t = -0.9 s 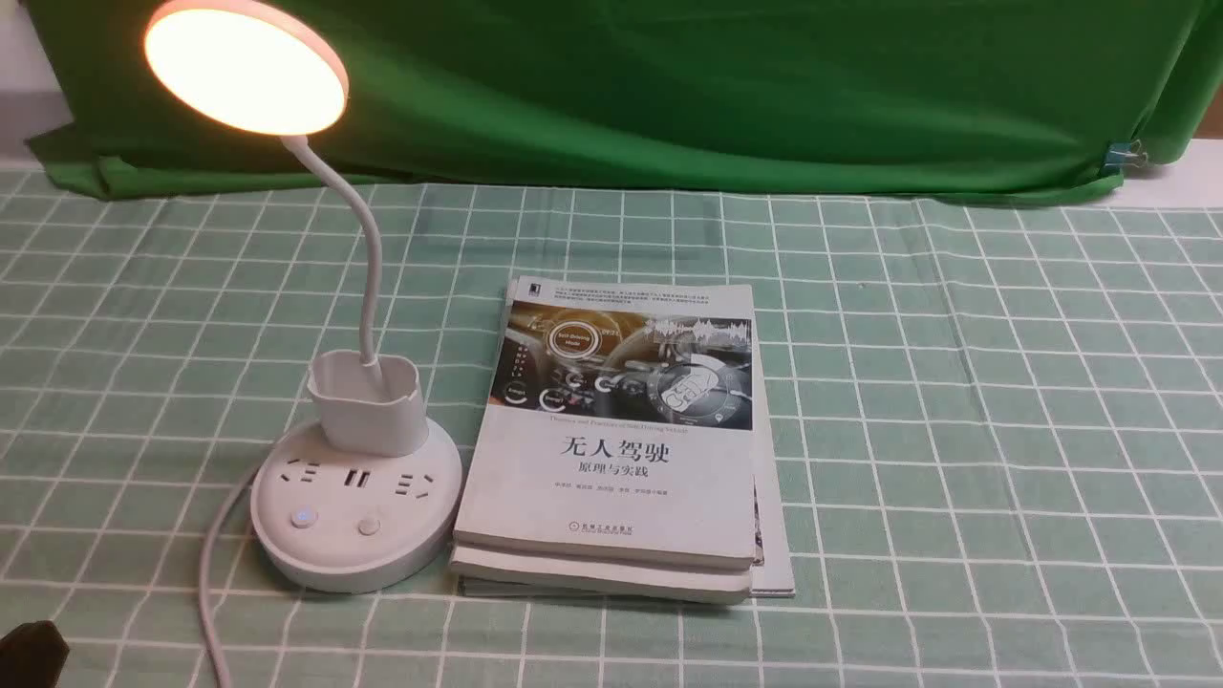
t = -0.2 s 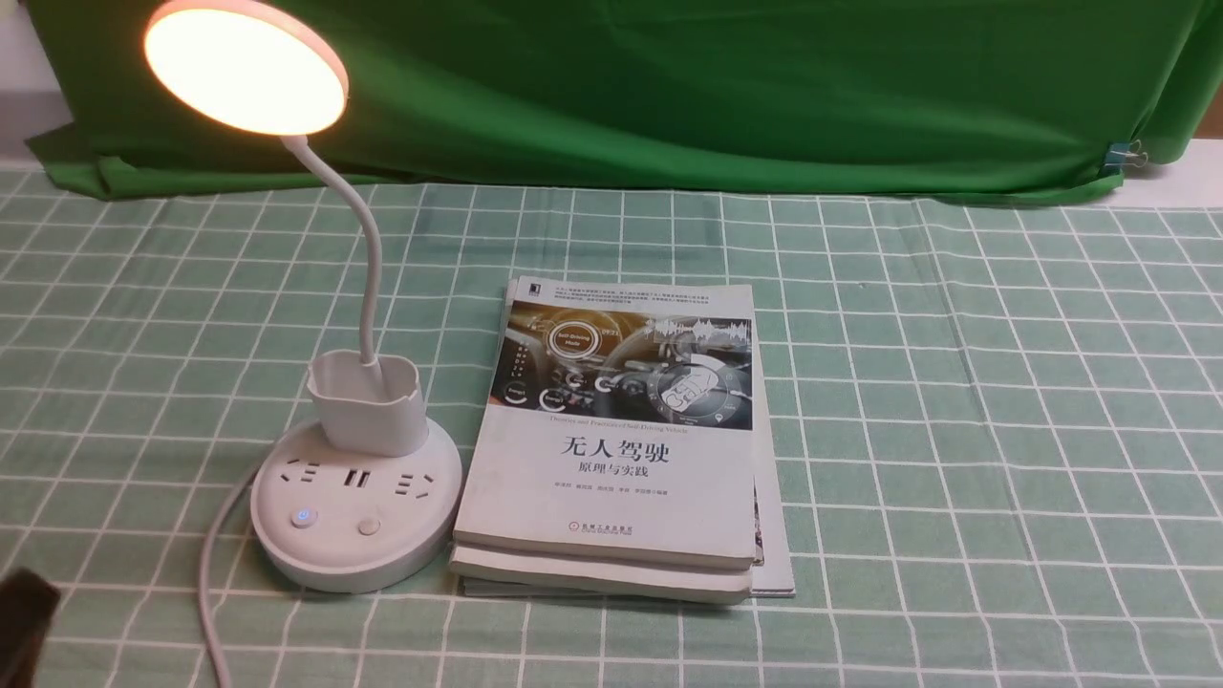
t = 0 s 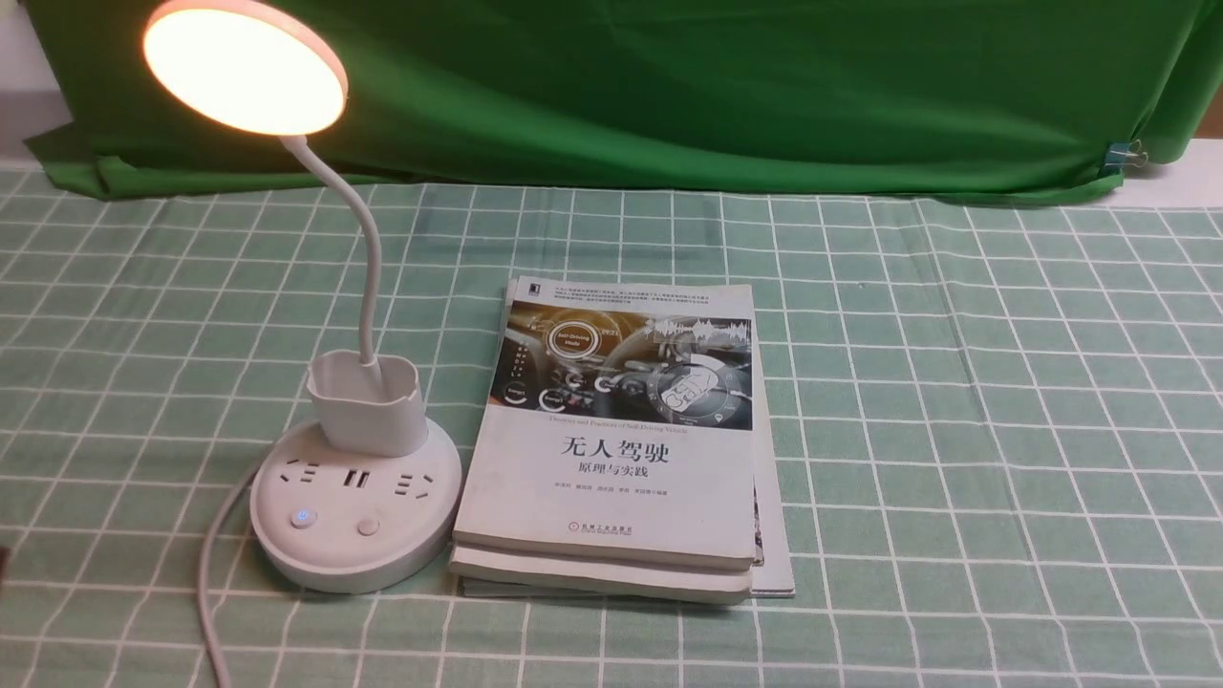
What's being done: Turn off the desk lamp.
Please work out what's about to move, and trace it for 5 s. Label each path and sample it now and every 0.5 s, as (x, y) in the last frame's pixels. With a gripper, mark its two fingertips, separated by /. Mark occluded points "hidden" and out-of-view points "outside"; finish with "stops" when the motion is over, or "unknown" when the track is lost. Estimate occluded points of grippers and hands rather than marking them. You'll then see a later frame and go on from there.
robot's left gripper: outside (98, 558)/(98, 558) (292, 598)/(292, 598) (372, 510)/(372, 510) (382, 532)/(382, 532) (376, 500)/(376, 500) (377, 526)/(377, 526) (377, 501)/(377, 501) (381, 528)/(381, 529) (308, 496)/(308, 496) (180, 574)/(180, 574)

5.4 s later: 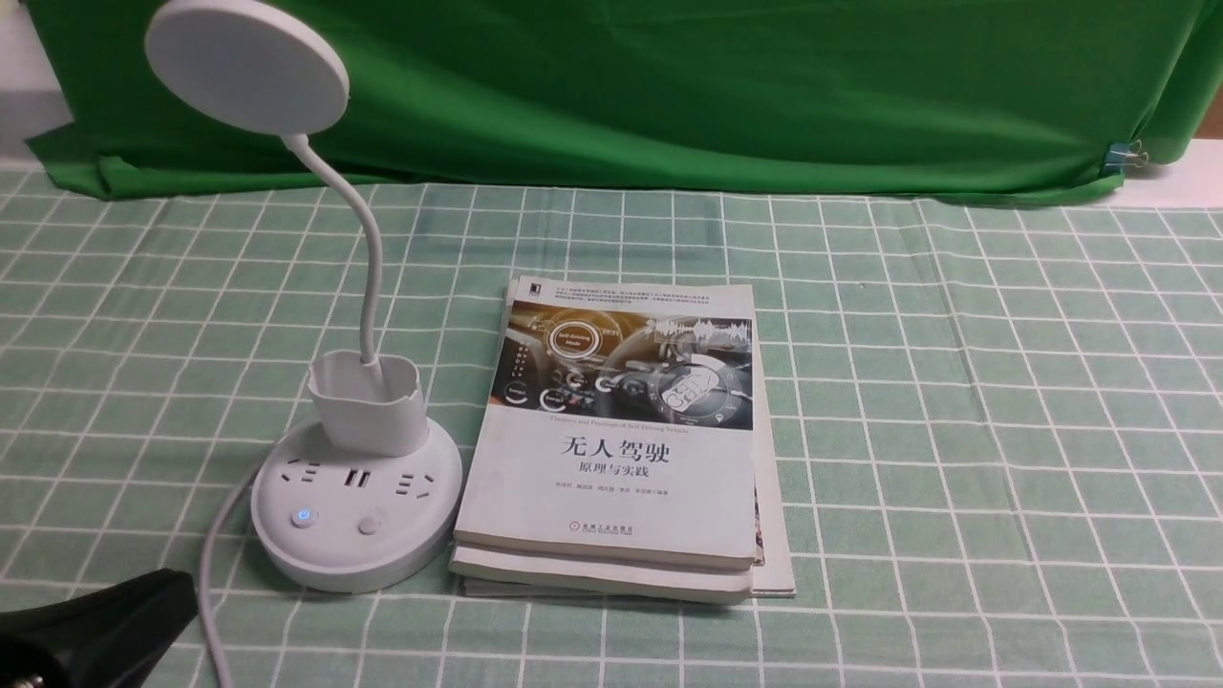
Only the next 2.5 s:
robot's left gripper: (169, 605)/(169, 605) (137, 586)/(138, 586) (50, 641)/(50, 641) (60, 655)/(60, 655) stops

